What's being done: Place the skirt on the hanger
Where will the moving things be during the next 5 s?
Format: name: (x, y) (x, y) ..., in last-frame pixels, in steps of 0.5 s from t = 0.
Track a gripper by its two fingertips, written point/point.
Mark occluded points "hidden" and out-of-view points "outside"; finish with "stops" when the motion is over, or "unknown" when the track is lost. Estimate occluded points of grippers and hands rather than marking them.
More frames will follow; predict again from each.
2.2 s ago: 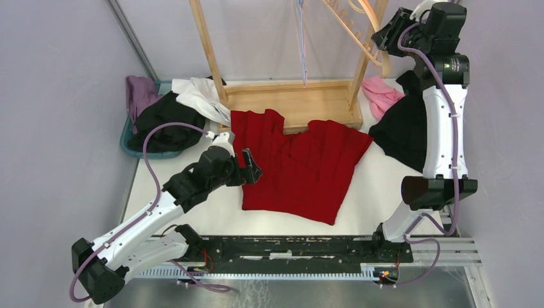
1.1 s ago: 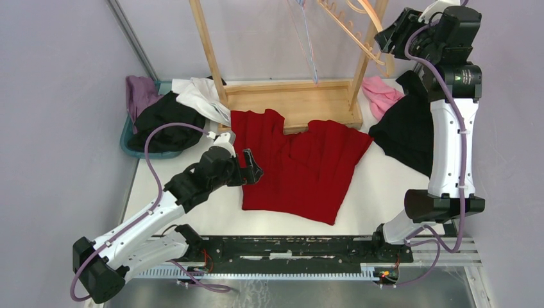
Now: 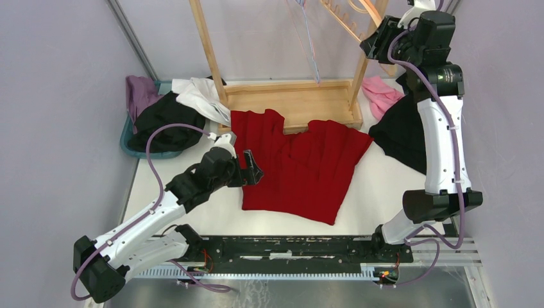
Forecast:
light wooden hanger: (360, 24) (360, 24) (360, 24) (358, 23) (350, 24) (352, 15) (356, 18) (354, 19) (347, 15) (342, 17) (338, 22)
orange wavy hanger: (361, 19) (362, 19) (362, 19) (360, 19) (355, 20) (356, 14) (359, 16) (358, 16) (354, 14) (350, 16) (344, 19)
robot's right gripper: (364, 43)/(377, 45) (379, 40)/(393, 42) (398, 37)/(410, 40) (388, 41)/(396, 43) (375, 45)/(380, 45) (352, 49)/(357, 49) (359, 37)/(373, 38) (360, 6)/(373, 7) outside outside (341, 6)/(351, 5)

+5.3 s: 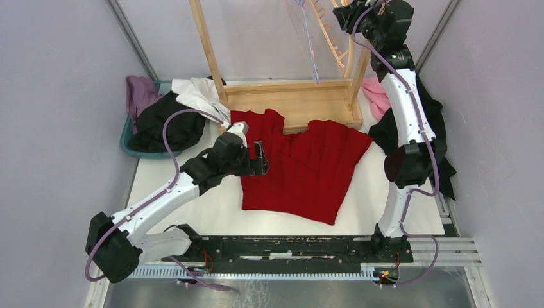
robot's right gripper: (338, 9)/(343, 9) (337, 13)/(343, 12) (327, 18)/(337, 16) (338, 27)/(354, 25) (351, 33)/(369, 31) (368, 48)/(384, 50) (362, 61)/(377, 64) (363, 71)/(380, 74) (358, 82)/(374, 85) (366, 72)/(383, 75) (368, 72)/(382, 75)

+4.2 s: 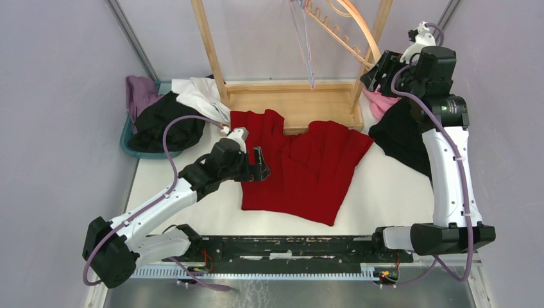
light wooden hanger: (344, 27) (343, 26) (341, 26) (336, 28) (310, 31) (322, 30) (316, 31) (318, 32) (310, 34) stops
orange wavy hanger: (346, 24) (345, 23) (344, 23) (343, 23) (338, 24) (339, 26) (338, 26) (340, 27) (346, 24) (340, 29) (336, 32)
blue wire hanger: (303, 37) (307, 37) (306, 37) (306, 37) (291, 38) (312, 35) (294, 39) (310, 36) (300, 38) stops
pink wire hanger: (302, 38) (307, 38) (305, 38) (304, 38) (288, 43) (311, 35) (292, 41) (309, 38) (299, 39) stops
robot's right gripper: (364, 77)/(380, 80) (364, 73)/(380, 77) (370, 71)/(379, 74) (372, 69)/(381, 70) (348, 72)/(355, 70) (343, 71)/(353, 67) (344, 67)/(358, 62) (336, 28)/(354, 21) (314, 37)/(329, 32) (322, 27)/(337, 24) (304, 31)/(319, 27)

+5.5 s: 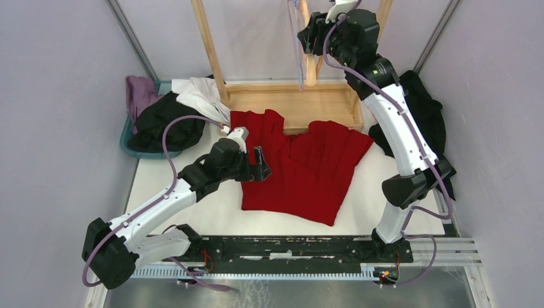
light wooden hanger: (309, 36) (318, 37) (327, 39) (336, 41) (341, 99) (346, 163) (345, 213) (349, 226) (350, 231) stops
orange wavy hanger: (324, 31) (333, 31) (339, 30) (346, 30) (348, 29) (348, 27) (347, 28) (346, 30) (345, 31) (344, 32) (341, 34)
robot's left gripper: (249, 171)/(270, 171) (248, 170)/(269, 171) (248, 170)/(269, 171) (247, 170)/(268, 171) (245, 172)/(266, 172) (235, 183)/(257, 180) (234, 201)/(252, 195) (232, 219)/(254, 219) (243, 205)/(258, 205) (240, 204)/(257, 205) (253, 196)/(257, 197)
robot's right gripper: (301, 33)/(314, 30) (310, 35)/(314, 34) (317, 31)/(321, 30) (328, 39)/(332, 39) (340, 96)/(343, 95) (351, 175)/(353, 174) (354, 226)/(355, 224) (355, 236)/(357, 234) (357, 241)/(359, 240) stops

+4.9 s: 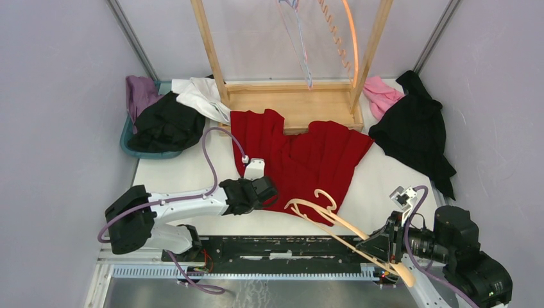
light wooden hanger: (348, 235) (344, 227) (343, 222) (343, 216) stops
robot's left gripper: (251, 197)/(257, 198) (264, 186)/(268, 187) (272, 177)/(276, 177) (250, 196)/(268, 198) (236, 205)/(255, 206) (235, 205)/(249, 206) (245, 203)/(245, 203) (261, 190)/(261, 190) (271, 179)/(271, 179) (273, 173)/(273, 173) (273, 166)/(273, 166)
robot's right gripper: (356, 244)/(358, 242) (354, 239)/(356, 237) (350, 228)/(351, 226) (348, 224)/(349, 222) (349, 222)/(350, 221) (349, 222)/(350, 221) (349, 222)/(350, 221) (347, 224)/(349, 223) (346, 227)/(346, 225) (345, 224)/(345, 223) (345, 233)/(346, 232)

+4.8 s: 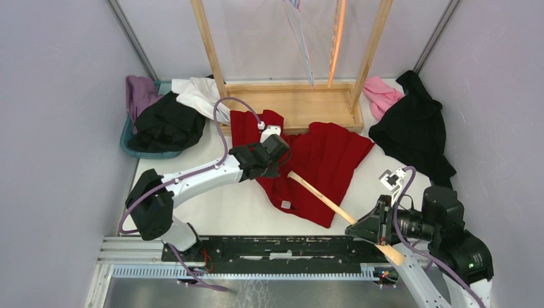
light wooden hanger: (346, 217) (346, 219) (345, 220) (342, 222) (336, 216) (330, 203) (325, 191) (316, 184) (303, 180) (293, 185) (291, 191)
robot's left gripper: (271, 169)/(271, 169) (276, 163)/(276, 163) (275, 161)/(275, 161) (276, 158)/(276, 158) (279, 157)/(279, 157) (281, 152)/(281, 152) (286, 150)/(286, 150) (289, 148)/(289, 148) (281, 148)/(283, 149) (256, 157)/(270, 158) (239, 163)/(261, 165)
robot's right gripper: (346, 229)/(346, 228) (344, 234)/(344, 233) (347, 234)/(348, 233) (345, 233)/(345, 233) (338, 224)/(338, 224) (329, 209)/(330, 209) (323, 196)/(323, 196) (309, 190)/(309, 190) (296, 190)/(297, 189) (289, 196)/(289, 196) (286, 198)/(286, 197)

